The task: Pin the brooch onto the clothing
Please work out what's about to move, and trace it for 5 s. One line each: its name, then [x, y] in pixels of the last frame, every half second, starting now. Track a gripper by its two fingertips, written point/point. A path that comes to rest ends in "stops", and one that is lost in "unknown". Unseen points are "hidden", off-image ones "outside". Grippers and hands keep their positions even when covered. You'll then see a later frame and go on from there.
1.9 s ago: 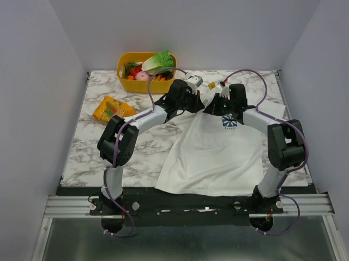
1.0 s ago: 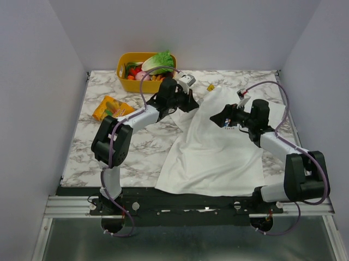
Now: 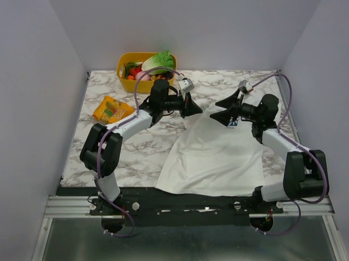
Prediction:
robot's right gripper: [210, 116]/[214, 104] [210, 114]/[211, 109] [210, 114]/[210, 108] [210, 112]/[210, 109] [207, 112]/[207, 110] [206, 110]/[206, 109] [206, 107]/[207, 106] [207, 106]/[210, 104] [208, 106]/[209, 104] [208, 107]/[209, 105] [208, 107]/[217, 99]

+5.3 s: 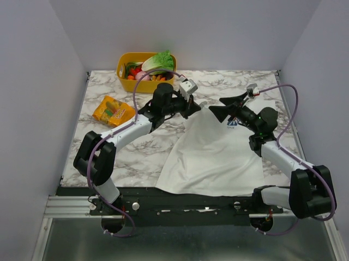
white T-shirt with daisy print: [218, 152] [204, 140] [197, 134] [195, 132] [195, 132] [195, 132] [195, 129] [195, 123] [198, 130] [200, 142] [202, 110]
robot's left gripper: [200, 107]/[200, 107] [176, 87]/[176, 87] [168, 90]/[184, 96] [148, 112]/[165, 114] [130, 148]/[146, 144] [130, 155]/[145, 152] [145, 153]/[145, 153] [150, 119]/[150, 119] [146, 86]/[146, 86] [152, 68]/[152, 68] [164, 35]/[164, 35]
robot's right gripper: [210, 106]/[220, 99] [213, 108]/[225, 104] [219, 117]/[233, 117] [221, 142]/[236, 146] [223, 165]/[240, 171] [224, 171]/[241, 176] [227, 177]/[227, 177] [237, 131]/[237, 131] [267, 112]/[267, 112] [272, 93]/[272, 93] [253, 47]/[253, 47]

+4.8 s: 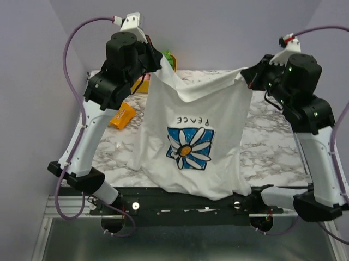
white T-shirt with daisy print: [192, 136] [222, 59] [212, 104] [206, 130] [207, 135] [207, 139] [206, 141] stops
robot's left gripper: [161, 54]/[161, 54] [162, 21]/[162, 21] [162, 109]/[162, 109] [161, 157]/[161, 157] [159, 170]/[159, 170] [152, 176]/[163, 175] [150, 160]/[168, 161] [148, 112]/[166, 109] [148, 105]/[161, 101] [162, 105]/[174, 102] [172, 105]/[172, 105]
robot's right gripper: [245, 71]/[245, 71] [285, 21]/[285, 21] [251, 123]/[251, 123] [243, 165]/[243, 165] [247, 170]/[247, 170] [244, 168]/[257, 173] [238, 155]/[253, 160] [230, 129]/[244, 134] [218, 130]/[231, 134] [215, 135]/[228, 138] [215, 136]/[228, 139]

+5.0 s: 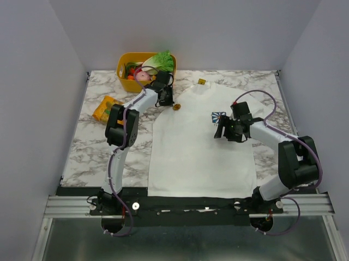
robot's left gripper: [172, 105]/[172, 105] [181, 104]/[181, 104] [198, 119]/[199, 119] [184, 100]/[195, 102] [184, 107]/[193, 107] [180, 109]/[187, 108] [165, 119]/[174, 118] [161, 126]/[168, 124] [169, 123]/[169, 123] [161, 102]/[161, 102] [137, 91]/[137, 91]

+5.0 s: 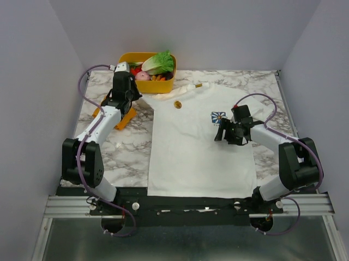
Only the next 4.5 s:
round gold brooch: [178, 104] [176, 110] [176, 110] [176, 111] [175, 113] stops
robot's left gripper: [137, 91]/[137, 91] [123, 102]/[138, 96] [156, 132]/[156, 132] [163, 151]/[163, 151] [160, 156]/[160, 156] [158, 154]/[160, 154] [149, 123]/[166, 123] [144, 124]/[160, 125] stops
robot's right gripper: [215, 140]/[228, 143] [215, 140]/[228, 143] [214, 152]/[215, 152] [212, 162]/[212, 162] [212, 166]/[212, 166] [217, 159]/[217, 159] [215, 131]/[231, 131] [226, 126]/[243, 125] stops

